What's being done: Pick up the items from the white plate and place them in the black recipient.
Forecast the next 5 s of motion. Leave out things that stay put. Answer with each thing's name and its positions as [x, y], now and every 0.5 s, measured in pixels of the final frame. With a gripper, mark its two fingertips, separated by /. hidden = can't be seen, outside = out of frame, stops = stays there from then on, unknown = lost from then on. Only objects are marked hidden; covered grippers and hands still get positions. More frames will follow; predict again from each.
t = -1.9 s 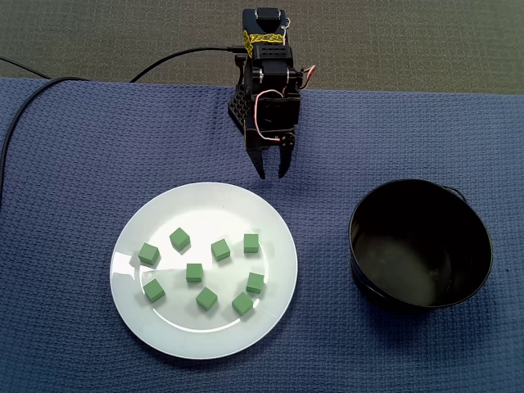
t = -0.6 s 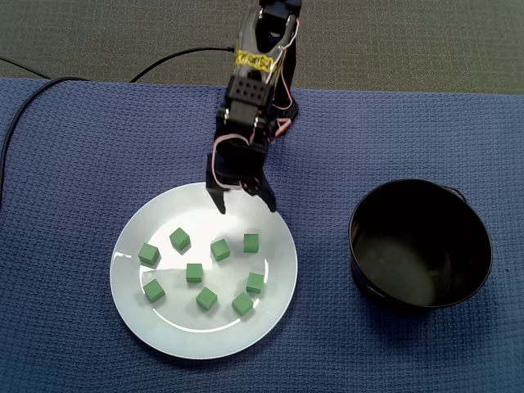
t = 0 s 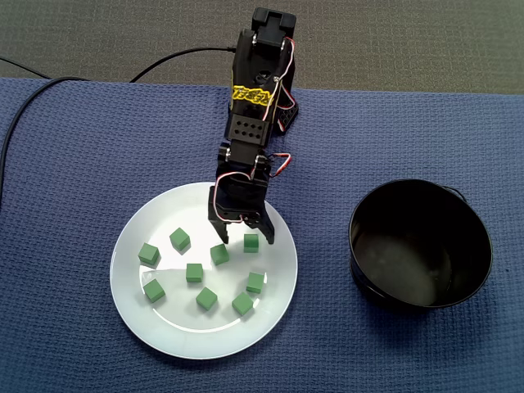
green cube: [251, 243] [251, 243] [249, 238] [277, 222] [395, 228] [416, 261] [433, 281] [437, 284] stops
gripper: [225, 245]/[254, 252] [235, 246]/[254, 250] [238, 247]/[240, 248] [259, 212]/[261, 213] [389, 215]/[392, 216] [399, 241]/[404, 243] [336, 208]/[372, 234] [200, 205]/[202, 243] [201, 225]/[206, 255] [210, 235]/[215, 259] [210, 239]/[212, 250]

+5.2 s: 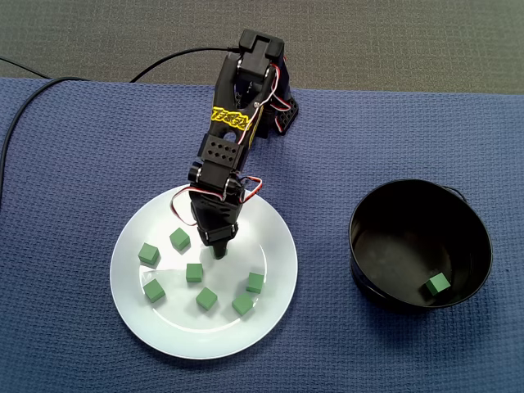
green cube: [218, 251] hidden [301, 184] [407, 232] [384, 250] stops
green cube: [179, 239] [179, 239] [179, 239] [179, 239] [179, 239] [179, 239] [179, 239] [178, 238] [172, 232] [198, 210] [345, 189]
gripper: [211, 239]/[212, 245] [213, 224]/[213, 227] [313, 167]/[315, 167] [397, 239]/[400, 239] [294, 202]/[330, 222] [178, 172]/[199, 203] [157, 207]/[177, 236] [159, 225]/[177, 248] [164, 229]/[167, 234] [161, 205]/[162, 207] [373, 198]/[376, 198]

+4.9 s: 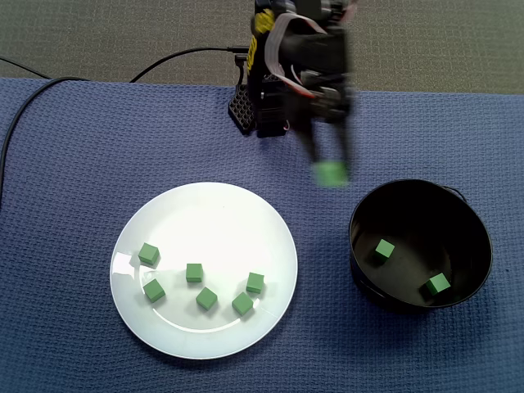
green cube: [329, 174] [410, 250] stops
green cube: [255, 282] [255, 282] [255, 282] [255, 282] [255, 282] [254, 282] [251, 267] [251, 230] [414, 169] [441, 267] [445, 266]
gripper: [323, 183]/[325, 183] [400, 251]/[403, 251] [339, 228]/[387, 228] [234, 255]/[280, 265] [232, 277]/[267, 291] [234, 280]/[254, 289] [238, 283]/[241, 284] [248, 228]/[250, 229] [410, 176]/[412, 176] [395, 236]/[426, 251] [205, 215]/[190, 242]

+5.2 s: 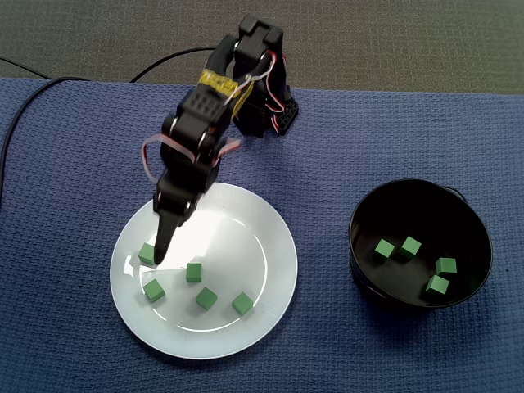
green cube: [194, 273] [194, 273] [194, 273] [194, 273] [189, 269] [275, 248] [384, 222] [428, 239] [418, 285] [418, 292] [418, 292]
gripper: [181, 224]/[159, 253] [186, 244]/[173, 270] [194, 256]/[187, 274] [205, 261]/[201, 274] [200, 261]/[199, 263] [203, 240]/[202, 243] [342, 189]/[344, 189] [414, 237]/[417, 238] [347, 224]/[386, 233] [217, 263]/[231, 297] [220, 286]/[236, 312]

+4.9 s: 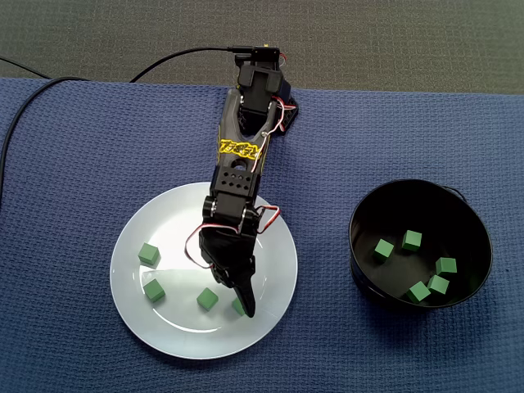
green cube: [242, 304] [238, 300] [241, 243] [317, 255] [394, 266] [425, 271] stops
green cube: [207, 299] [207, 299] [207, 299] [207, 299] [207, 299] [207, 299] [207, 299] [207, 299] [205, 285] [219, 273] [292, 265]
gripper: [219, 282]/[235, 312] [227, 293]/[233, 301] [237, 243]/[238, 245] [406, 185]/[409, 186] [397, 252]/[409, 260] [290, 219]/[326, 235] [183, 271]/[206, 301] [184, 285]/[203, 309] [185, 292]/[195, 304] [195, 271]/[196, 273] [336, 193]/[338, 193]

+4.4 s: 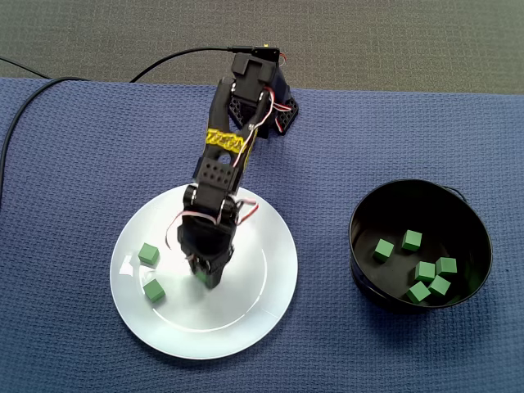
green cube: [204, 274] [278, 266] [351, 258] [410, 252] stops
green cube: [148, 254] [148, 254] [148, 254] [148, 254] [148, 254] [149, 253] [153, 247] [211, 231] [349, 202] [439, 218] [438, 245]
gripper: [196, 280]/[197, 282] [285, 189]/[287, 189] [399, 261]/[403, 262] [273, 216]/[282, 259] [126, 185]/[86, 212] [149, 228]/[124, 257] [158, 233]/[147, 250] [157, 225]/[155, 228] [262, 170]/[263, 170] [421, 241]/[424, 241] [306, 225]/[352, 245]

